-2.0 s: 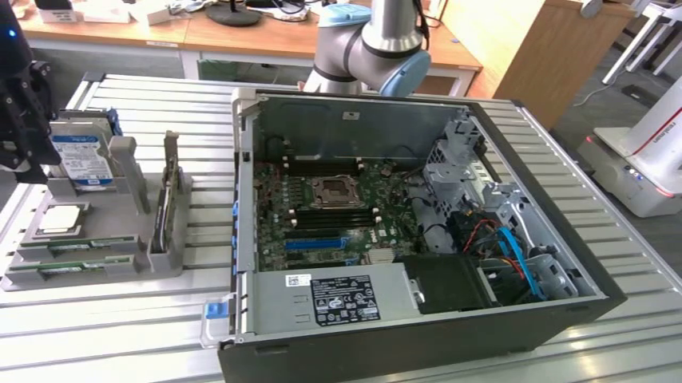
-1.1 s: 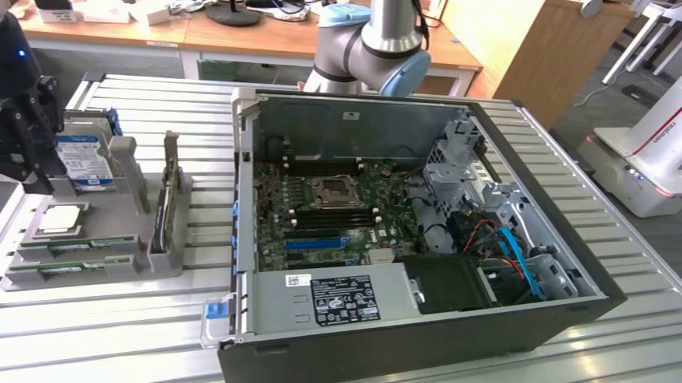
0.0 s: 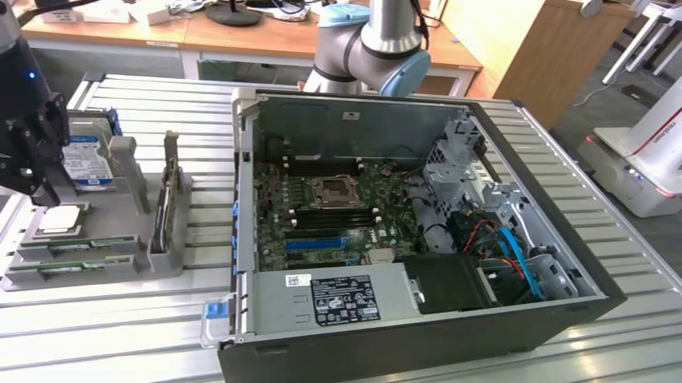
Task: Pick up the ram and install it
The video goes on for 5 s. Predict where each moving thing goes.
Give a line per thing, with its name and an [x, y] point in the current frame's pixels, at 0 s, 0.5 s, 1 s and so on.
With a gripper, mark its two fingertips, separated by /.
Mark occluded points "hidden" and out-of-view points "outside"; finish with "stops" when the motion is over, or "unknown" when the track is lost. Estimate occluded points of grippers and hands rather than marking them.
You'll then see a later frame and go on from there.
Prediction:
black robot gripper: [47, 205]/[63, 186] [49, 211]/[65, 191] [51, 216]/[67, 196] [54, 220]/[69, 200] [56, 225]/[71, 205] [59, 229]/[73, 209] [61, 233]/[75, 213] [64, 237]/[77, 217] [65, 240]/[78, 219] [63, 244]/[75, 224] [59, 250]/[71, 230]

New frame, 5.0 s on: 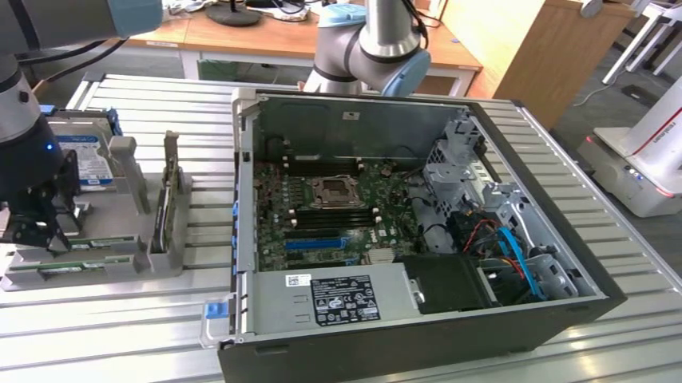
black robot gripper: [59, 250]/[71, 230] [60, 251]/[72, 230] [61, 251]/[74, 231] [62, 254]/[75, 234] [63, 257]/[76, 237] [66, 261]/[79, 240] [66, 264]/[78, 244] [67, 267]/[78, 247] [68, 269]/[80, 249] stops

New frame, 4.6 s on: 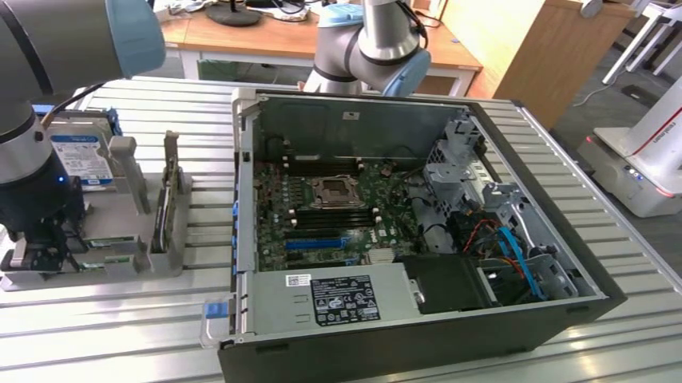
black robot gripper: [69, 271]/[81, 251] [73, 272]/[84, 252] [76, 272]/[86, 252] [80, 273]/[89, 252] [82, 273]/[92, 253] stops

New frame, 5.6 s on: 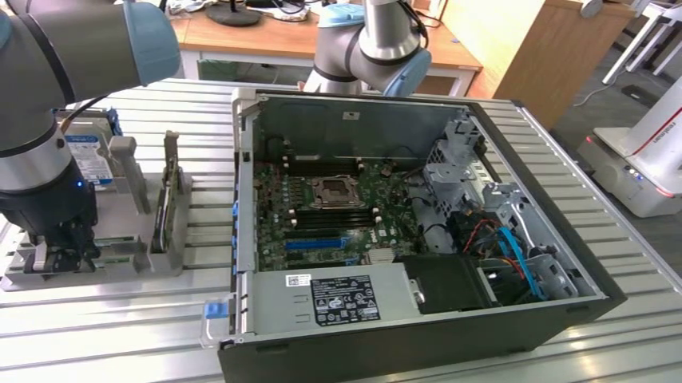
green RAM stick: [70, 266] [70, 266] [70, 266] [70, 266] [70, 266] [70, 266] [70, 266] [70, 265] [68, 264] [66, 260] [63, 253]
black robot gripper: [85, 271]/[92, 257] [86, 270]/[91, 259] [86, 269]/[91, 260] [87, 268]/[90, 261] [87, 267]/[90, 262] [87, 267]/[90, 263] [87, 267]/[90, 263] [87, 266]/[89, 262] [86, 264]/[88, 260] [82, 260]/[85, 255] [78, 253]/[80, 249]

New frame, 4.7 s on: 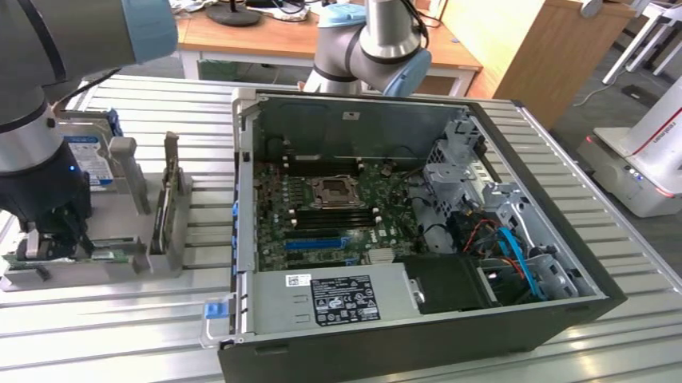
green RAM stick: [65, 257] [61, 251] [57, 243] [53, 236] [49, 229] [44, 222] [38, 213] [32, 203] [27, 193] [21, 184] [15, 173]
black robot gripper: [81, 257]/[83, 253] [76, 251]/[79, 246] [71, 243]/[74, 239] [66, 236]/[69, 232] [61, 230]/[65, 225] [56, 223]/[60, 219] [50, 214]/[54, 210] [44, 204]/[47, 200] [38, 195]/[41, 190] [32, 185]/[35, 181] [24, 174]/[27, 169]

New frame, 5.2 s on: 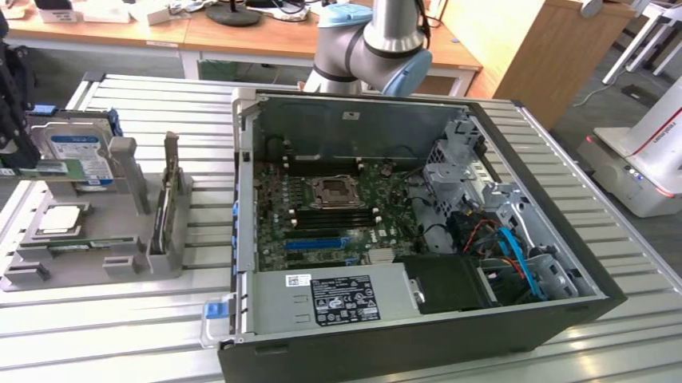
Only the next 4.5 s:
green RAM stick: [13, 169] [6, 157] [1, 147] [0, 145] [0, 145] [8, 145] [21, 144] [39, 144] [64, 144] [88, 144]
black robot gripper: [21, 169]/[24, 165] [14, 157]/[18, 153] [7, 147]/[11, 143] [6, 145]/[9, 141] [5, 144]/[9, 139] [17, 144]/[20, 139] [35, 144]/[38, 139] [58, 144]/[61, 139] [83, 144]/[86, 139] [110, 144]/[113, 139]

